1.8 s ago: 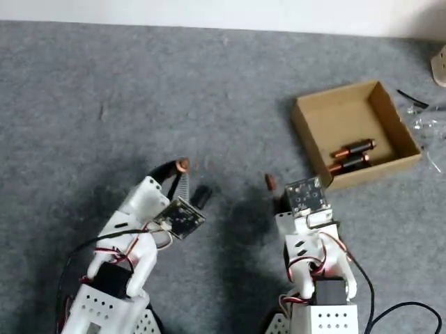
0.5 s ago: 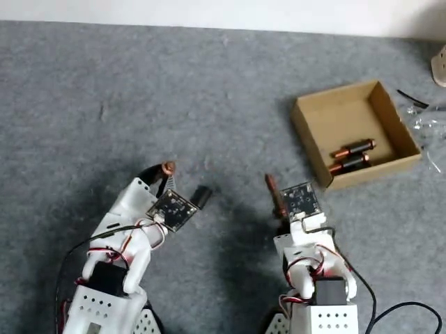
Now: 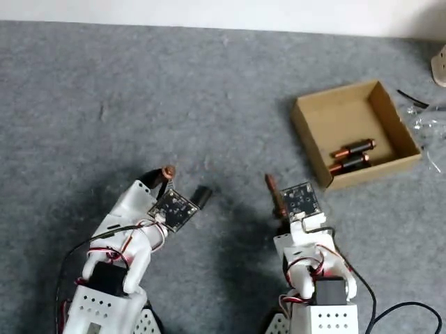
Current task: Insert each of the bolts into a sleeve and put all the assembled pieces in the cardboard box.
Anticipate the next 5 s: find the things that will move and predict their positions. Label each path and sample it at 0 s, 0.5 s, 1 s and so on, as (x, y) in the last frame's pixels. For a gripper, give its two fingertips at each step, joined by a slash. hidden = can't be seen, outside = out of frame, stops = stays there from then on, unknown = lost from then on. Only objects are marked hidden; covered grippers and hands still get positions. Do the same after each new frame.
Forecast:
copper bolt: (169, 177) (169, 177) (122, 161) (141, 159) (88, 144) (99, 134) (136, 125) (162, 125) (173, 127) (185, 129) (197, 132)
black sleeve: hidden (260, 168) (245, 176) (245, 179) stops
left gripper: (162, 169)/(173, 177) (162, 169)/(173, 177) (114, 157)/(127, 159) (133, 154)/(144, 156) (71, 140)/(84, 132) (86, 130)/(96, 122) (120, 121)/(131, 114) (146, 119)/(157, 111) (160, 118)/(169, 111) (173, 119)/(182, 113) (186, 121)/(196, 115)
right gripper: (282, 224)/(295, 220) (249, 162)/(263, 157) (233, 176)/(249, 166) (233, 178)/(249, 168) stops

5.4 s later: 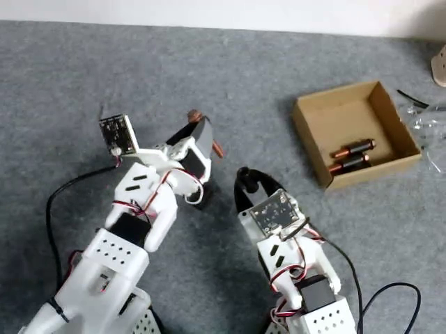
copper bolt: (206, 134) (227, 142) (232, 146) (229, 147) (231, 149) (231, 155) (231, 161) (231, 167) (239, 175) (247, 183) (252, 185)
left gripper: (197, 122)/(206, 117) (217, 131)/(227, 126) (221, 135)/(232, 131) (217, 137)/(228, 132) (217, 139)/(228, 135) (218, 144)/(228, 140) (218, 149)/(229, 145) (219, 154)/(230, 150) (221, 165)/(242, 162) (222, 175)/(254, 174) (180, 158)/(221, 147)

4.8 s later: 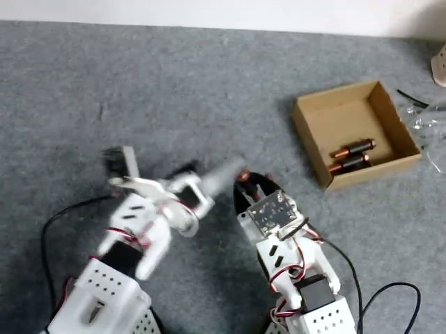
copper bolt: (249, 186) (256, 184) (258, 184) (265, 182) (309, 173) hidden hidden hidden hidden hidden (337, 143)
black sleeve: (248, 185) (255, 183) (257, 182) (263, 180) (308, 173) hidden hidden hidden hidden hidden (341, 141)
left gripper: (197, 164)/(242, 159) (155, 149)/(188, 129) (132, 143)/(136, 142) (130, 159)/(135, 158) (122, 162)/(127, 161) stops
right gripper: (235, 182)/(251, 172) (242, 180)/(258, 170) (244, 178)/(260, 169) (251, 175)/(267, 167) (298, 166)/(315, 166) (321, 160)/(336, 159) (329, 156)/(339, 150) (336, 151)/(342, 141) (337, 149)/(338, 132) (332, 146)/(332, 128) (236, 183)/(225, 165)

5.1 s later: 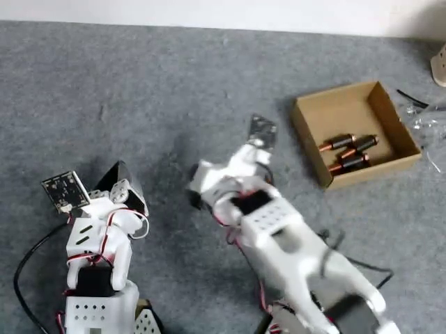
left gripper: (119, 161)/(123, 161) (100, 159)/(105, 159) stops
right gripper: (213, 192)/(198, 174) (203, 198)/(183, 185) (207, 201)/(188, 190) (215, 200)/(200, 191) (214, 196)/(205, 189) (218, 191)/(206, 179) (224, 196)/(206, 184) (223, 202)/(204, 193) (222, 203)/(204, 198) (216, 202)/(201, 198) (213, 202)/(199, 198)

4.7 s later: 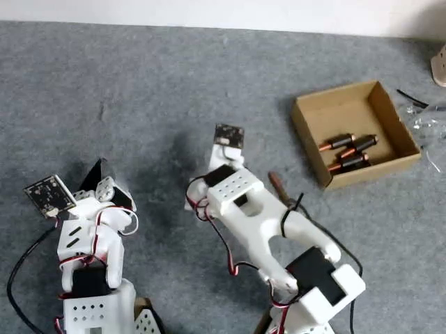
black sleeve: hidden hidden hidden (284, 159) (330, 175) (369, 189) (382, 196) (395, 203) (398, 205) stops
left gripper: (100, 159)/(105, 159) (100, 159)/(105, 159) (100, 159)/(105, 159) (100, 159)/(105, 159) (130, 161)/(135, 162) (166, 163)/(170, 167) (232, 170)/(225, 181) (287, 177)/(270, 195) (290, 184)/(272, 198) (290, 189)/(277, 198) (292, 188)/(283, 194)
right gripper: (213, 201)/(199, 198) (213, 203)/(199, 199) (244, 182)/(233, 174) (285, 166)/(275, 157) (329, 182)/(322, 170) (366, 196)/(363, 181) (379, 202)/(377, 188) (392, 210)/(391, 194) (394, 212)/(394, 196) stops

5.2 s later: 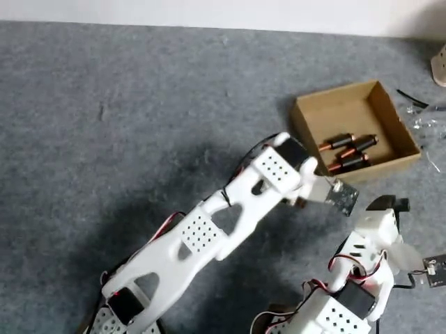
copper bolt: (288, 187) hidden hidden (169, 68) (172, 99) (175, 131) (164, 111) (180, 111) (219, 138) (215, 154) (217, 154)
black sleeve: (399, 205) (393, 202) (393, 201) (392, 201) (358, 187) (324, 172) (263, 149) (222, 169) hidden (223, 177) (224, 177)
left gripper: (293, 186)/(284, 192) (263, 120)/(261, 128) (214, 91)/(218, 98) (164, 63)/(176, 68) (168, 94)/(179, 101) (172, 126)/(183, 134) (158, 107)/(173, 106) (173, 106)/(189, 103) (215, 136)/(229, 136) (208, 151)/(222, 151) (210, 151)/(224, 152)
right gripper: (394, 212)/(394, 196) (390, 208)/(389, 193) (389, 208)/(389, 192) (389, 207)/(388, 192) (354, 193)/(359, 181) (319, 178)/(330, 171) (250, 154)/(268, 148) (211, 175)/(227, 163) (206, 183)/(222, 170) (210, 181)/(225, 167) (211, 180)/(226, 167)

